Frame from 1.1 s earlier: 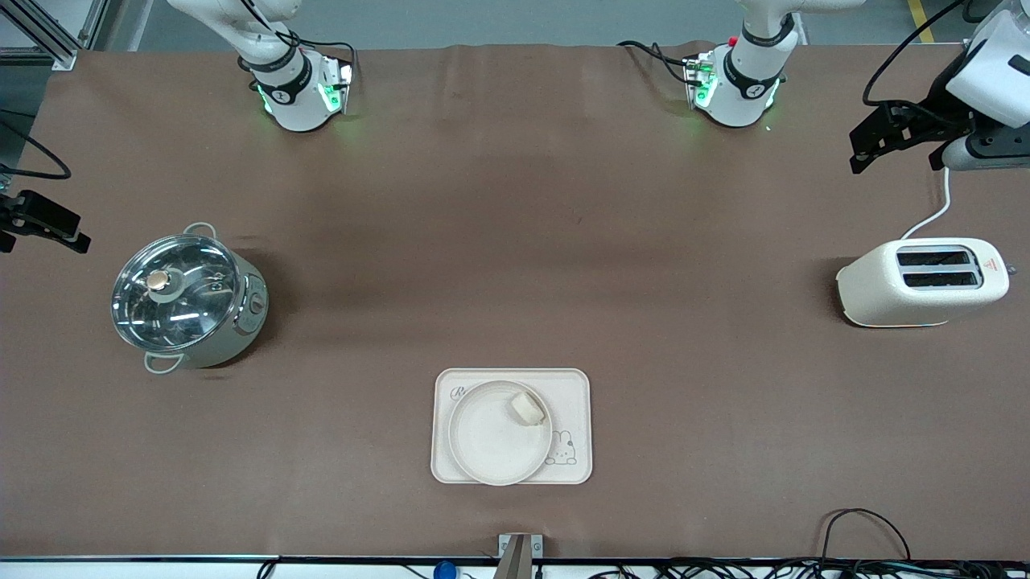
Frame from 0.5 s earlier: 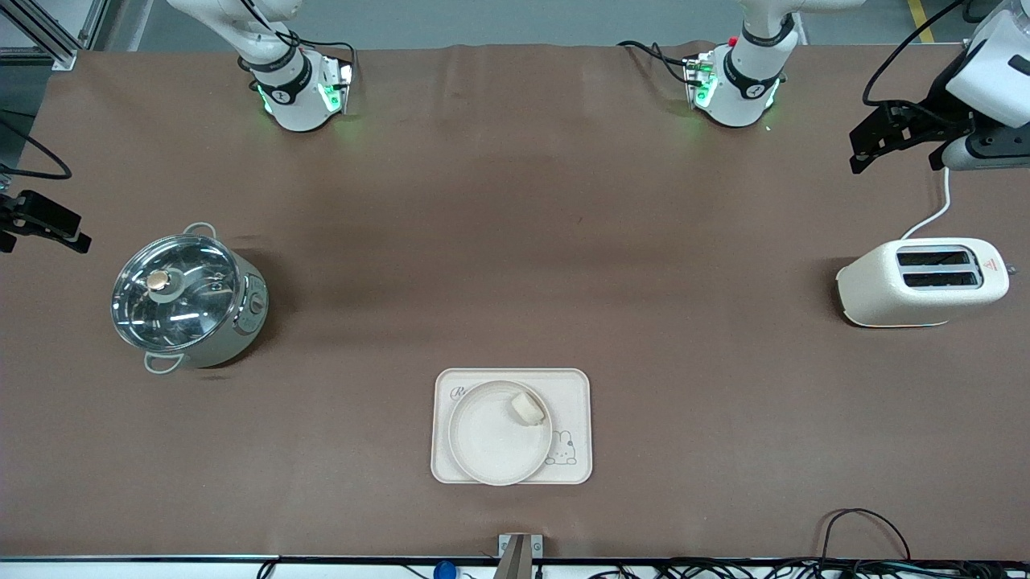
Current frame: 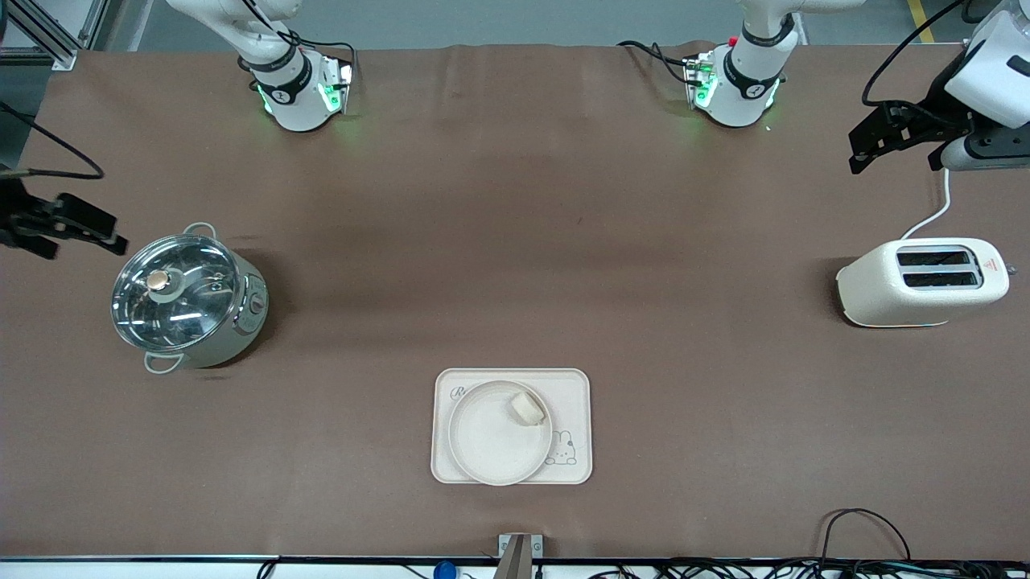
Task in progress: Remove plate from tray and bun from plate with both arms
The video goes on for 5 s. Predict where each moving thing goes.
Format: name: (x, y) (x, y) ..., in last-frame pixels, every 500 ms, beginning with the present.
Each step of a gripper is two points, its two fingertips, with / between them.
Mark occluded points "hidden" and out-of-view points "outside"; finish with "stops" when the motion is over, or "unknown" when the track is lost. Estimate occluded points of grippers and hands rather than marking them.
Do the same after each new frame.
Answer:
round cream plate: (500, 433) (500, 433) (500, 433) (500, 433) (500, 433) (503, 433) (510, 434) (511, 399) (504, 344) (510, 319) (507, 313)
small pale bun: (526, 409) (526, 409) (526, 409) (526, 409) (526, 409) (529, 409) (537, 409) (537, 374) (527, 319) (531, 295) (527, 289)
robot's left gripper: (855, 168)/(928, 165) (852, 173)/(924, 170) (850, 175)/(922, 172) (851, 176)/(923, 172) (852, 176)/(924, 172) (856, 178)/(928, 174) (854, 185)/(926, 181) (846, 199)/(916, 196) (840, 202)/(911, 200) (821, 223)/(889, 223) (717, 264)/(777, 259)
robot's right gripper: (55, 253)/(120, 249) (203, 333)/(252, 327) (377, 379)/(420, 381) (424, 412)/(462, 418) (437, 423)/(457, 426) (456, 427)/(459, 427) (458, 432)/(460, 432) (452, 409)/(454, 409) (459, 345)/(461, 345) (466, 320)/(468, 320) (464, 316)/(467, 315)

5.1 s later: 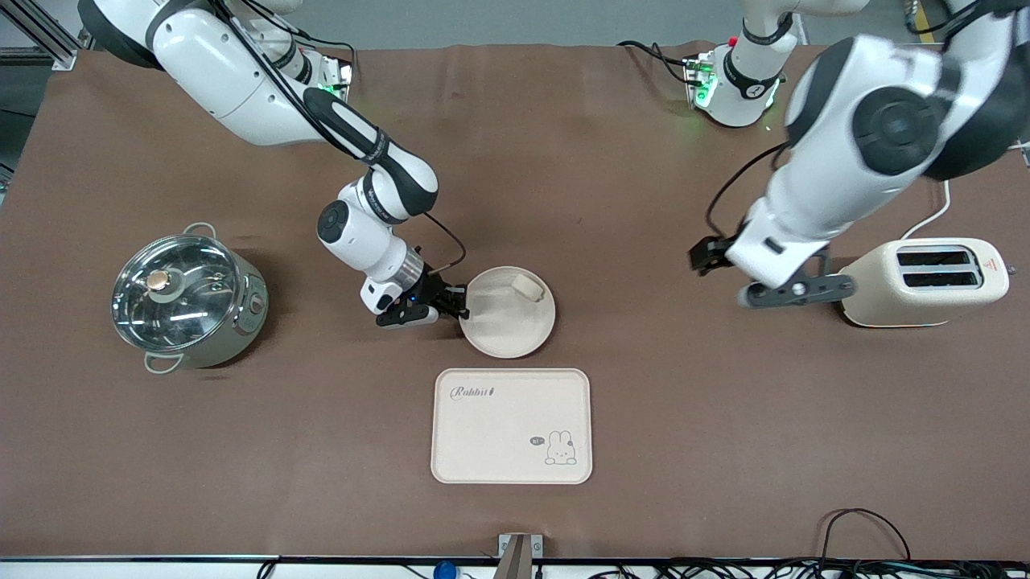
small pale bun: (526, 288) hidden hidden hidden hidden hidden hidden (732, 351) stops
robot's left gripper: (703, 270)/(762, 264) (570, 299)/(613, 278) (517, 289)/(550, 263) (510, 298)/(533, 272) (520, 298)/(534, 281) (524, 295)/(526, 292) (627, 337)/(629, 334) (731, 357)/(733, 354) (729, 364)/(741, 345) (722, 381)/(746, 345) (797, 346)/(845, 316)
robot's right gripper: (463, 317)/(467, 316) (448, 321)/(478, 317) (400, 337)/(435, 336) (253, 348)/(298, 340) (118, 292)/(176, 281) (64, 241)/(130, 235) (33, 171)/(107, 168) (5, 164)/(78, 165) (5, 180)/(76, 182) (6, 180)/(77, 182) (42, 197)/(111, 199)

